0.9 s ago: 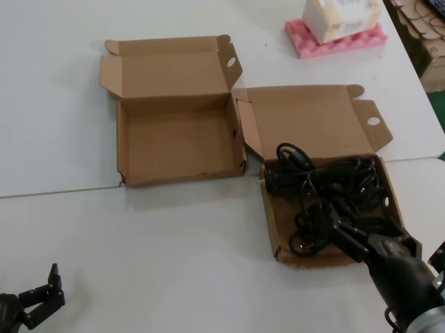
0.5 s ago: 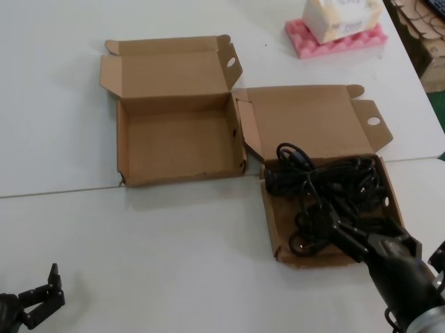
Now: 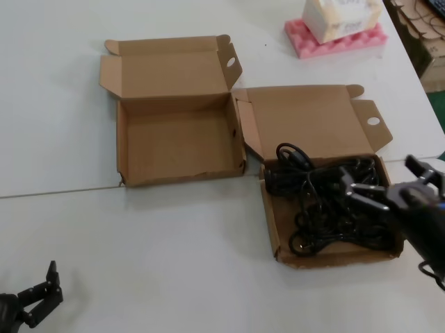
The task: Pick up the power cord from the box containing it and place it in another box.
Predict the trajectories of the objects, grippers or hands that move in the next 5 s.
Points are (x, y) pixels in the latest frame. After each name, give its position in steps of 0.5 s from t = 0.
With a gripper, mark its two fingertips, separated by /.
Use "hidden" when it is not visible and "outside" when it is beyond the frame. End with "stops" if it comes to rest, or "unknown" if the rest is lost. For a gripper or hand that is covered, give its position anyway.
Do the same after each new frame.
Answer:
bundled black power cord: (321, 176) (321, 176) (320, 177) (319, 176) (319, 176) (321, 170) (318, 161) (279, 144) (190, 144) (196, 121) (196, 124)
robot's left gripper: outside/(75, 250) (12, 246)/(67, 245) (25, 242)/(57, 242) (36, 241)/(47, 240) stops
robot's right gripper: (342, 173)/(408, 160) (301, 204)/(361, 179) (290, 203)/(342, 184) (290, 195)/(324, 183) (298, 188)/(315, 182) (303, 181)/(308, 179) (312, 168)/(317, 166) (267, 138)/(271, 136) (164, 152)/(169, 151) (171, 129)/(176, 125) (169, 126)/(181, 115)

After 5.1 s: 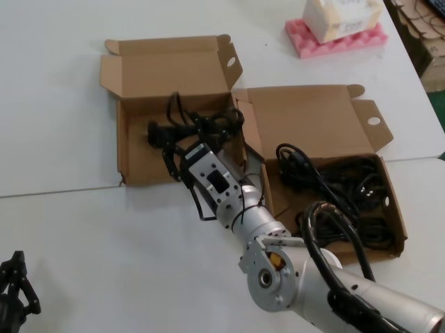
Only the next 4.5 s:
robot's left gripper: (38, 240)/(45, 240) (38, 240)/(45, 240) (38, 240)/(45, 240) (37, 240)/(46, 240) (31, 241)/(52, 241) (16, 245)/(64, 244) (2, 250)/(73, 249) outside/(77, 251) stops
robot's right gripper: (169, 127)/(183, 115) (171, 101)/(212, 76) (200, 19)/outside (226, 8)/outside (247, 56)/(320, 48) (268, 101)/(336, 100) (291, 143)/(354, 147) (315, 184)/(375, 192) (331, 209)/(390, 220) (331, 209)/(390, 220)

